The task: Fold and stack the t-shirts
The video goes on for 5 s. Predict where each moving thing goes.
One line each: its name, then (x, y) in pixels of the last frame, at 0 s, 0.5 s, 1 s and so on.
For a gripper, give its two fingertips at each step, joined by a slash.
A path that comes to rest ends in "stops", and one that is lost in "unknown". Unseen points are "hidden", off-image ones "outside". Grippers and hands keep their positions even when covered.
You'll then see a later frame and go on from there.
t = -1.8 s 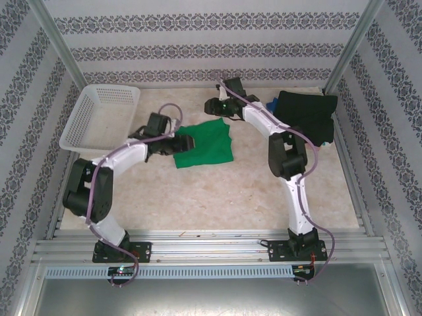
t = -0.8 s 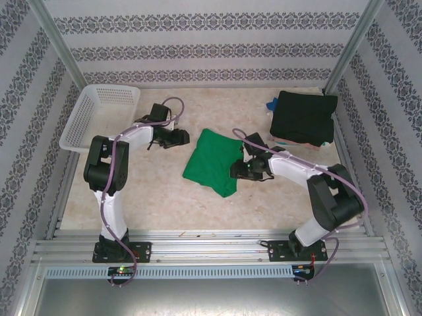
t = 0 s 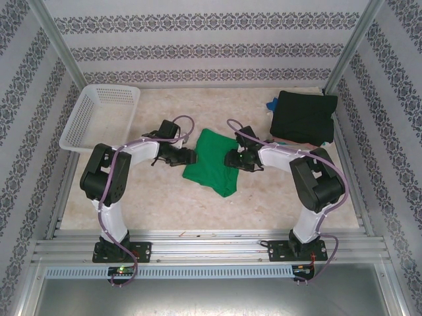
green t-shirt: (215, 161) (211, 161) (209, 161) (209, 161) (209, 161) (209, 161) (207, 160) (209, 158) (218, 155) (222, 157) (224, 159)
robot's left gripper: (185, 163)/(195, 162) (178, 166)/(187, 164) (180, 164)/(189, 162) (180, 167)/(189, 166) (181, 167)/(189, 165) (181, 167)/(190, 165) (181, 167)/(190, 165) (171, 156)/(180, 153) (166, 159)/(175, 157) (169, 161)/(178, 159) (192, 161)/(201, 160)
robot's right gripper: (227, 163)/(237, 166) (221, 162)/(232, 164) (221, 165)/(231, 167) (223, 164)/(231, 166) (223, 167)/(234, 169) (225, 167)/(233, 169) (222, 165)/(227, 166) (223, 159)/(224, 159) (231, 149)/(232, 149) (238, 152)/(238, 152) (241, 169)/(250, 170)

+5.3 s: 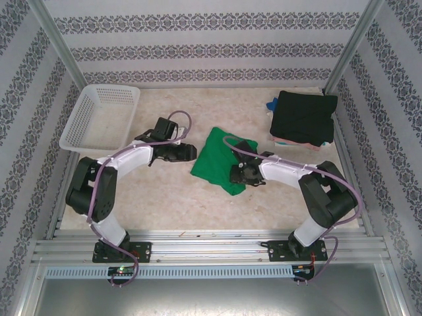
green t-shirt: (223, 160) (216, 164) (216, 164) (216, 163) (216, 162) (218, 159) (226, 156) (226, 156) (226, 156) (226, 156) (236, 144)
robot's left gripper: (185, 156)/(195, 156) (181, 158)/(191, 158) (208, 178)/(219, 183) (210, 175)/(223, 194) (217, 187)/(222, 198) (223, 183)/(225, 188) (231, 177)/(232, 178) (232, 177)/(232, 178) (232, 177)/(232, 178) (231, 176)/(234, 180) (203, 162)/(217, 174)
robot's right gripper: (234, 179)/(242, 179) (220, 175)/(233, 176) (244, 165)/(259, 170) (241, 161)/(252, 166) (245, 163)/(252, 166) (247, 150)/(248, 150) (254, 136)/(266, 142) (244, 159)/(254, 170) (238, 156)/(247, 169) (233, 156)/(236, 161) (242, 135)/(243, 136)

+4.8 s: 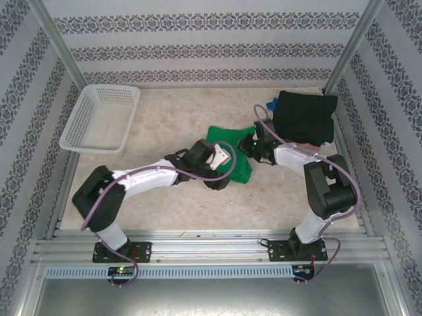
green t-shirt: (230, 152) (249, 126) (283, 119) (295, 117) (303, 113) stops
robot's left gripper: (216, 169)/(227, 180) (181, 161)/(198, 171) (177, 165)/(193, 174) (178, 166)/(194, 175) (178, 165)/(194, 174) (178, 165)/(194, 173) (179, 165)/(194, 174) (180, 165)/(196, 174) (180, 166)/(196, 175) (157, 152)/(180, 158) (109, 175)/(134, 171)
robot's right gripper: (239, 147)/(240, 148) (247, 108)/(249, 108) (296, 97)/(297, 97) (310, 106)/(312, 107) (320, 97)/(322, 99) (322, 104)/(332, 110) (315, 105)/(333, 109) (287, 105)/(305, 110) (289, 107)/(311, 111) (286, 126)/(310, 130) (272, 152)/(296, 153)

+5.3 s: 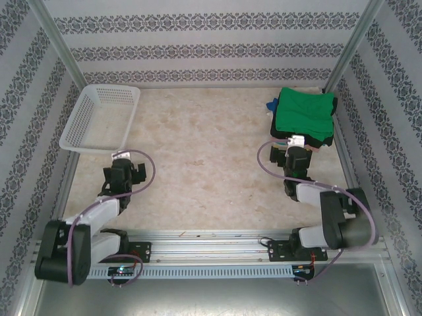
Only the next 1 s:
robot's left gripper: (114, 168)/(137, 165) (119, 146)/(142, 144) (123, 151)/(146, 150)

